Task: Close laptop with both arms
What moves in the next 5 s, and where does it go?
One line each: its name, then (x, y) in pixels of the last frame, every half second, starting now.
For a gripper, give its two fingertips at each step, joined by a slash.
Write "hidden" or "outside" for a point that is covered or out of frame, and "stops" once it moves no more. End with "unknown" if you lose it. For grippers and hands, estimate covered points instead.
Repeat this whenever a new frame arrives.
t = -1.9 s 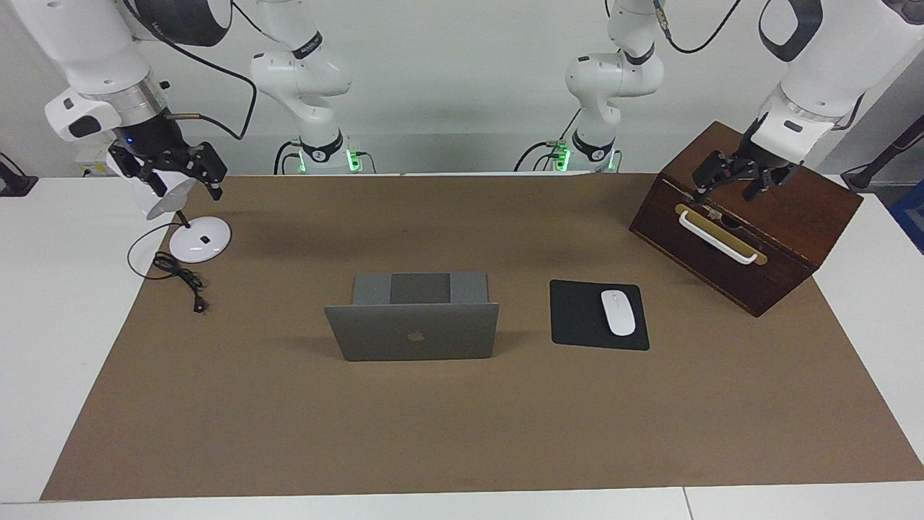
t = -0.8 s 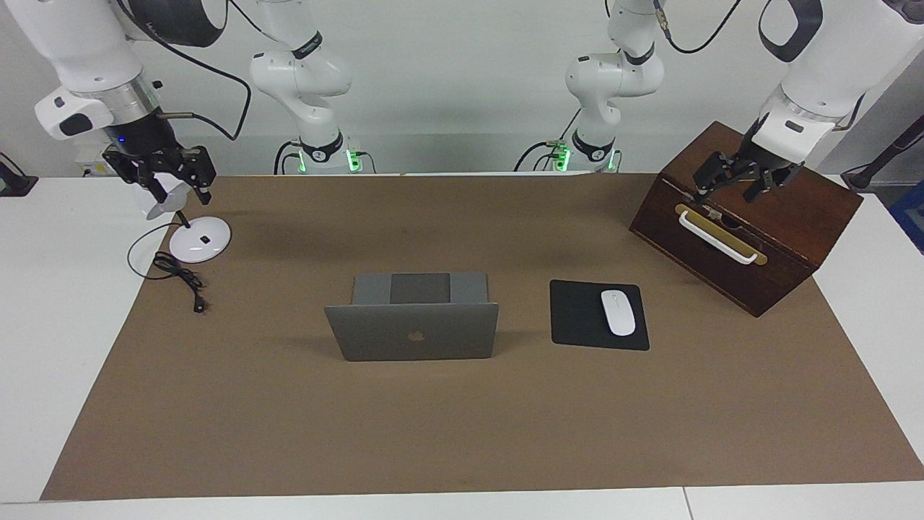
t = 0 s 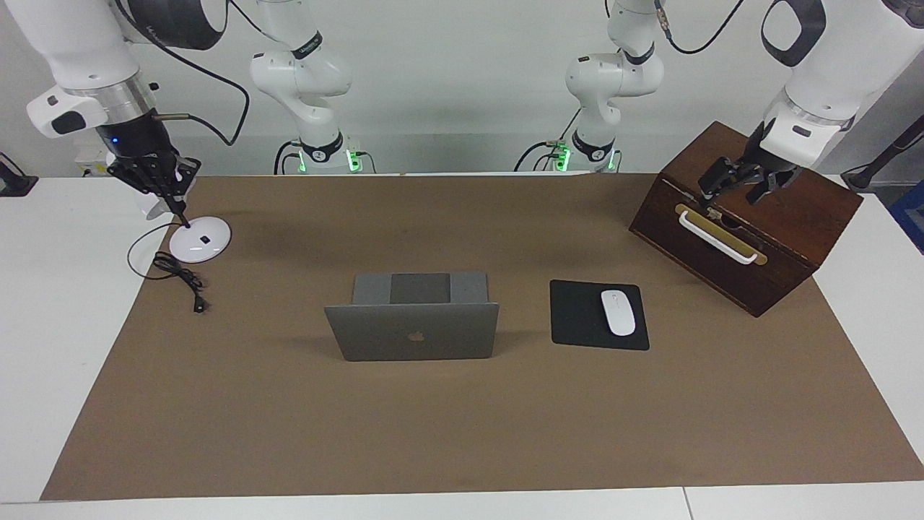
robot's left gripper: (706, 204)/(750, 199) (718, 209)/(728, 208) (724, 213)/(725, 213) (692, 243)/(692, 243) (623, 255)/(623, 255) (566, 257)/(567, 257) (517, 263)/(517, 263) (495, 266)/(495, 266) (487, 277)/(488, 277) (483, 280)/(484, 280) (478, 278)/(478, 278)
robot's right gripper: (179, 211)/(179, 211) (165, 244)/(166, 244) (241, 306)/(241, 306) (346, 304)/(346, 304) (398, 287)/(398, 287) (389, 291)/(390, 291) (375, 315)/(376, 315) (387, 334)/(388, 334) (420, 339)/(421, 339) (410, 349)/(411, 349) (401, 353)/(402, 352)

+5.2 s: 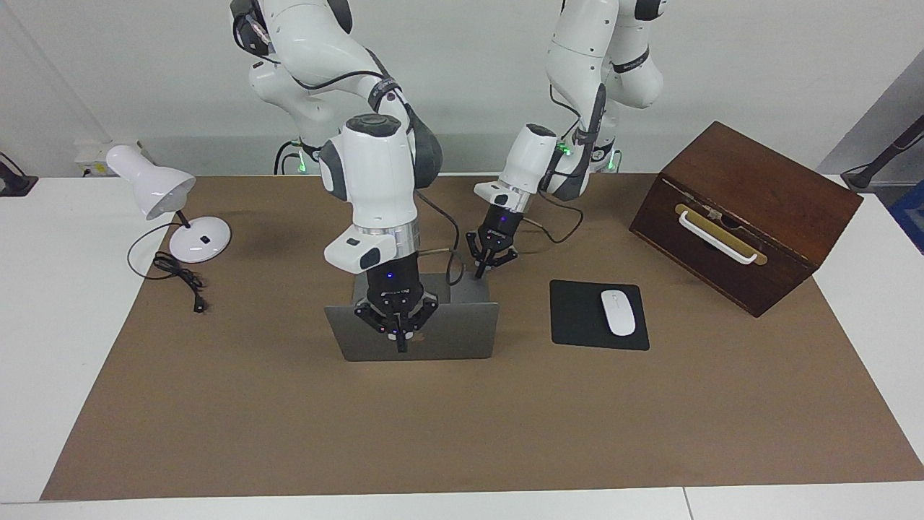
robot's right gripper: (402, 350)/(402, 350) (402, 337)/(402, 337) (397, 321)/(398, 321) (398, 310)/(399, 310) (397, 311)/(397, 311) (399, 304)/(400, 304) (383, 287)/(383, 287) (375, 278)/(376, 278) stops

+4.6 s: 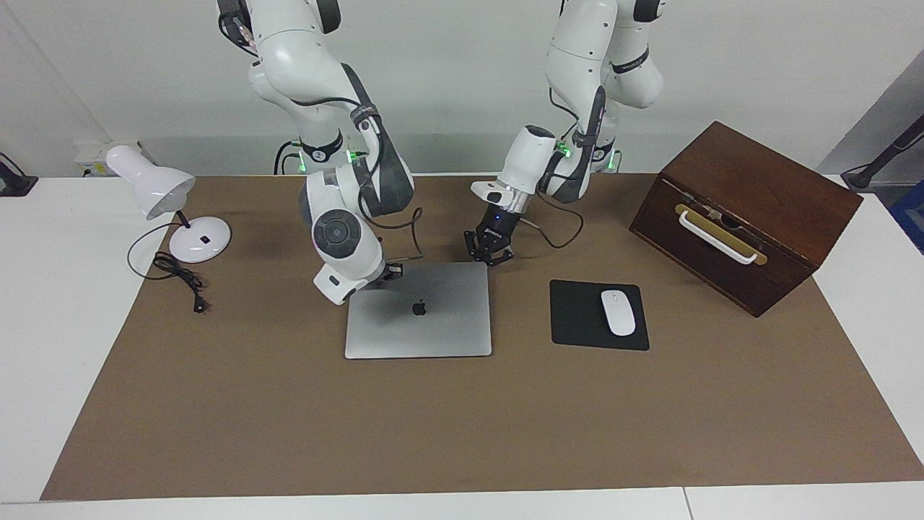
robot's left gripper: (474, 277)/(475, 277) (474, 277)/(475, 277) (475, 277)/(475, 277) (475, 278)/(475, 278) (480, 278)/(480, 278) (490, 269)/(490, 269) (515, 250)/(515, 250) (565, 239)/(566, 239) (611, 226)/(631, 227) (664, 215)/(708, 214) (705, 209)/(746, 204)
robot's right gripper: (378, 281)/(378, 281) (375, 271)/(376, 271) (344, 255)/(345, 255) (238, 217)/(243, 217) (178, 188)/(225, 190) (162, 179)/(217, 182) (164, 167)/(219, 170) (165, 167)/(219, 169) (167, 167)/(221, 170) stops

